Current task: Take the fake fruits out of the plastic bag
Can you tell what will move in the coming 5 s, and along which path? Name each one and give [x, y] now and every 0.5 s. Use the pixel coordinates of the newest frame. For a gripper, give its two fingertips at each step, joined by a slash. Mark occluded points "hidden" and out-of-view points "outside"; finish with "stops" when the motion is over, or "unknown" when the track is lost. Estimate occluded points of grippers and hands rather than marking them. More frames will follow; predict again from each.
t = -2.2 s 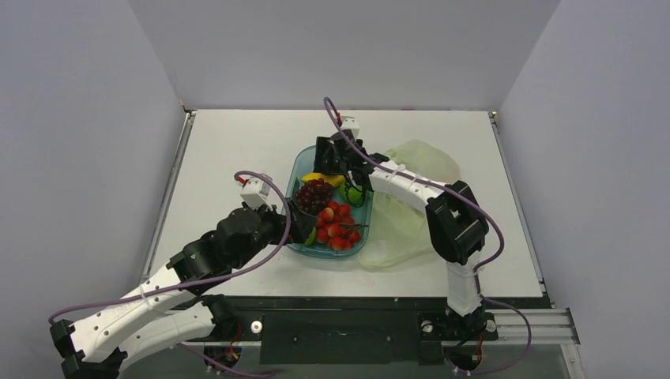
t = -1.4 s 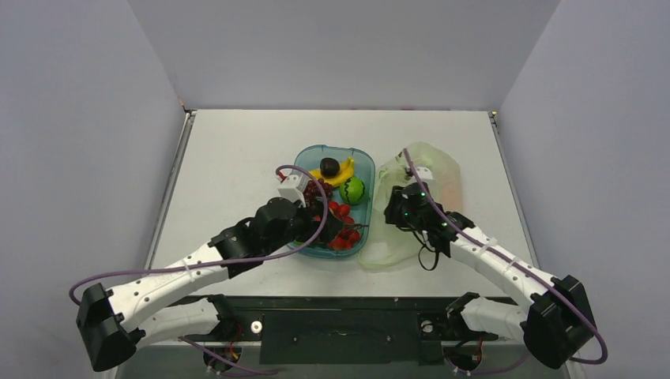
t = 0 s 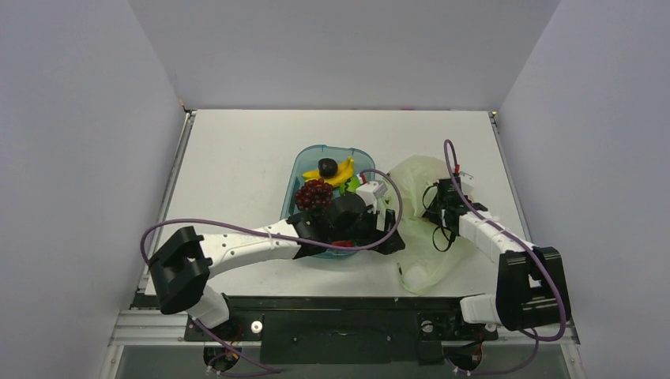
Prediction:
robot's left gripper: [382, 237]/[403, 245] [376, 232]/[397, 239] [400, 203]/[424, 218] [401, 173]/[420, 183] [428, 179]/[442, 189] [418, 185]/[434, 198] [430, 193]/[440, 203] [437, 180]/[437, 180] [446, 167]/[446, 167] [440, 172]/[440, 172] [431, 174]/[431, 174]
robot's right gripper: [423, 213]/[438, 222] [421, 197]/[437, 207] [426, 186]/[441, 198] [425, 194]/[439, 207] [424, 194]/[437, 206] [426, 194]/[439, 206] [426, 194]/[439, 206] [428, 202]/[440, 215] [427, 197]/[439, 209] [428, 197]/[441, 209] [433, 199]/[439, 205]

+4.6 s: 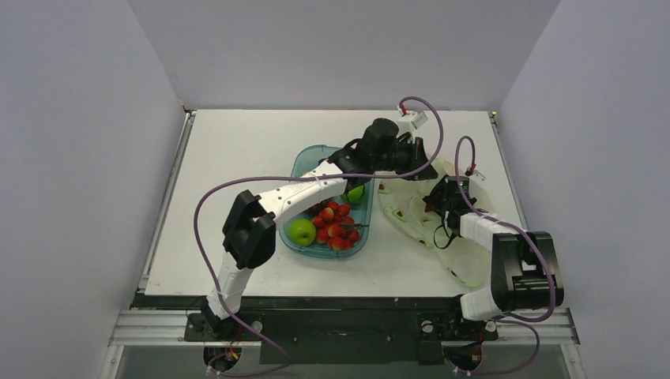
pale green plastic bag: [441, 219] [431, 212] [426, 208] [430, 209] [432, 209] [430, 208] [426, 209] [425, 211] [426, 211] [427, 207] [426, 204]
dark red strawberry: [430, 206] hidden [398, 222] [380, 218] [363, 210] [357, 205] [357, 204] [357, 204] [357, 204] hidden hidden
round orange fruit: hidden [439, 188] [439, 188] [439, 188] [438, 188] [437, 189] [436, 189] hidden hidden [427, 180] [427, 180]
robot's left gripper: [438, 174]/[438, 174] [428, 173]/[428, 173] [424, 174]/[424, 174] [419, 179]/[419, 179] [408, 165]/[408, 165] [412, 169]/[412, 169] [414, 175]/[414, 175] [422, 171]/[422, 171] [401, 168]/[415, 171] [382, 205]/[396, 210] [396, 226]/[412, 227]
robot's right gripper: [428, 197]/[440, 208] [437, 194]/[443, 200] [419, 203]/[426, 207] [364, 224]/[372, 222] [354, 200]/[372, 197] [363, 198]/[383, 196] [418, 203]/[435, 209] [421, 196]/[437, 204] [420, 187]/[434, 196] [421, 180]/[434, 190] [419, 179]/[433, 188]

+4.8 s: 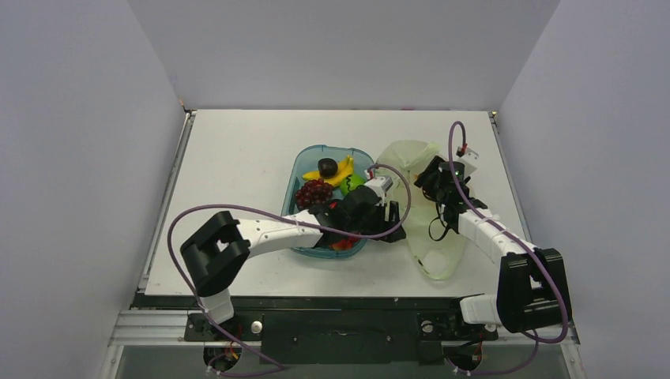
pale green plastic bag: [426, 205] [426, 203] [425, 201] [425, 199] [425, 193] [424, 187] stops
round orange fruit: [427, 180] hidden hidden hidden hidden [431, 181] [432, 178] [432, 178] [432, 189] [429, 196] [396, 191]
robot's left gripper: [389, 231]/[404, 234] [395, 221]/[411, 221] [391, 226]/[408, 227] [408, 218]/[408, 218] [412, 224]/[412, 224] [410, 233]/[410, 233] [410, 234]/[410, 234] [410, 235]/[410, 235] [410, 231]/[410, 231] [400, 220]/[405, 221] [356, 199]/[368, 201]
robot's right gripper: [420, 177]/[433, 186] [420, 179]/[434, 188] [420, 183]/[434, 192] [422, 186]/[434, 193] [425, 177]/[439, 185] [425, 169]/[444, 181] [423, 159]/[443, 173] [422, 161]/[439, 173] [426, 178]/[442, 191] [431, 191]/[449, 203] [383, 185]/[404, 189]

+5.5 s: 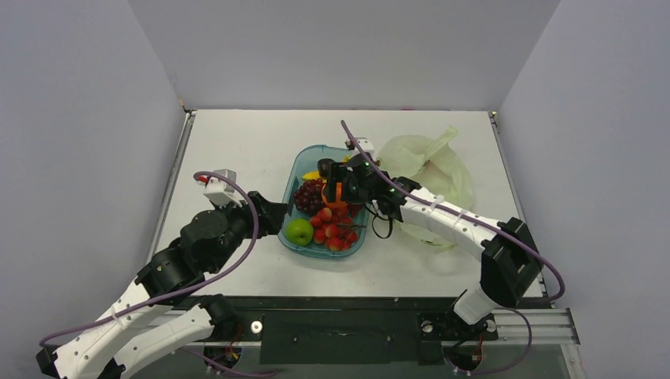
pale green plastic bag: [428, 187] [428, 188] [427, 188] [424, 189] [424, 190] [426, 190] [430, 184] [428, 176] [423, 173] [429, 185] [437, 199]
robot's left gripper: [265, 206]/[287, 204] [271, 209]/[300, 209] [272, 209]/[301, 209] [296, 210]/[324, 211] [348, 219]/[372, 221] [381, 184]/[407, 191] [398, 188]/[399, 188] [405, 191]/[405, 191] [401, 204]/[401, 204] [398, 201]/[398, 201] [397, 199]/[400, 200]
robot's right gripper: [326, 191]/[347, 191] [332, 182]/[357, 181] [338, 182]/[365, 183] [421, 189]/[439, 197] [418, 186]/[429, 194] [413, 168]/[422, 177] [414, 156]/[423, 167] [410, 148]/[420, 164] [409, 140]/[415, 149] [414, 157]/[421, 167] [430, 175]/[438, 185]

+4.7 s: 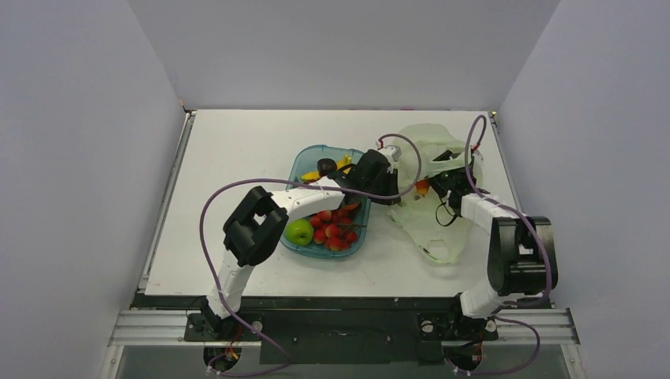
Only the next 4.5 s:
pale green plastic bag: [433, 193] [441, 205] [441, 204] [437, 227] [438, 233] [441, 228] stops
red and yellow pear: [423, 186] [427, 209] [437, 200] [436, 189] [431, 185] [398, 190] [355, 206] [335, 215] stops
robot's left gripper: [398, 199]/[400, 200] [402, 195]/[404, 195] [406, 192]/[407, 192] [408, 194]/[411, 195] [406, 189]/[420, 191] [337, 176]/[362, 180] [247, 188]/[279, 190] [241, 194]/[274, 195] [232, 190]/[265, 190] [201, 185]/[234, 183]
robot's right gripper: [421, 169]/[428, 179] [424, 197]/[432, 207] [435, 181]/[446, 189] [434, 175]/[445, 182] [433, 174]/[444, 181] [394, 175]/[406, 179] [326, 206]/[339, 206] [316, 205]/[340, 202] [342, 183]/[372, 181] [451, 163]/[484, 172]

